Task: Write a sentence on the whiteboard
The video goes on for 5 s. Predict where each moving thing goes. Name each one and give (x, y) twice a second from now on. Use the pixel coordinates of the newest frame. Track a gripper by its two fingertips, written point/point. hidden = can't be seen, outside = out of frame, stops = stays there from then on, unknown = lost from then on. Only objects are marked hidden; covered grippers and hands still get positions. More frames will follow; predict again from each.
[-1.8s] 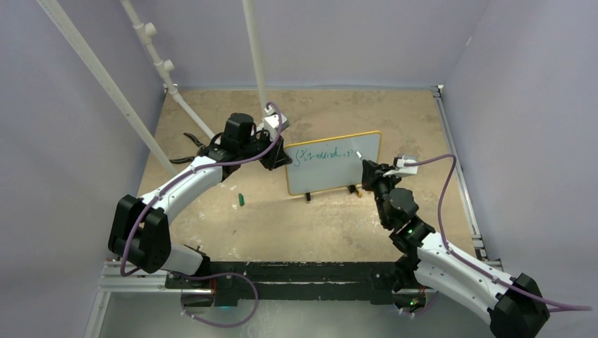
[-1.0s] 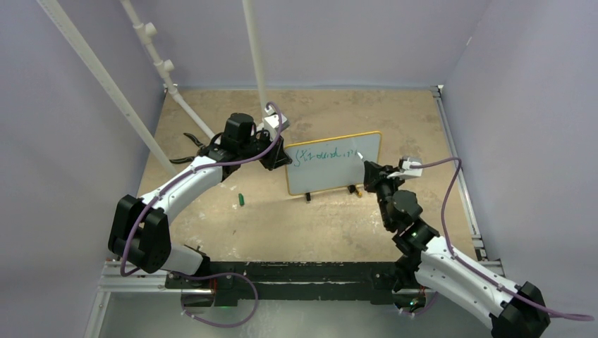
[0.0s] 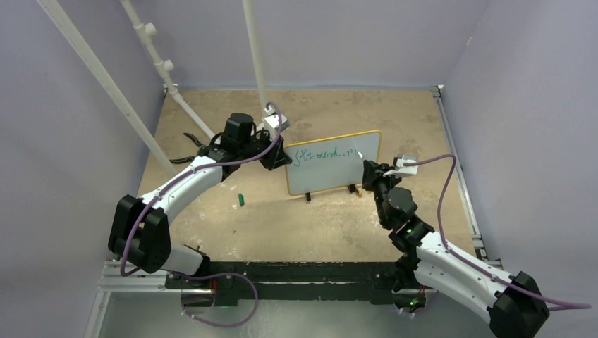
robot's right gripper: (367, 160)/(369, 160) (367, 162)/(369, 163) (369, 156)/(371, 157) (368, 154)/(370, 154) (372, 156)/(374, 157) (372, 157)/(373, 157) (369, 156)/(370, 156) (368, 160)/(369, 160) (371, 155)/(373, 155) (372, 147)/(374, 148) (370, 157)/(372, 157)

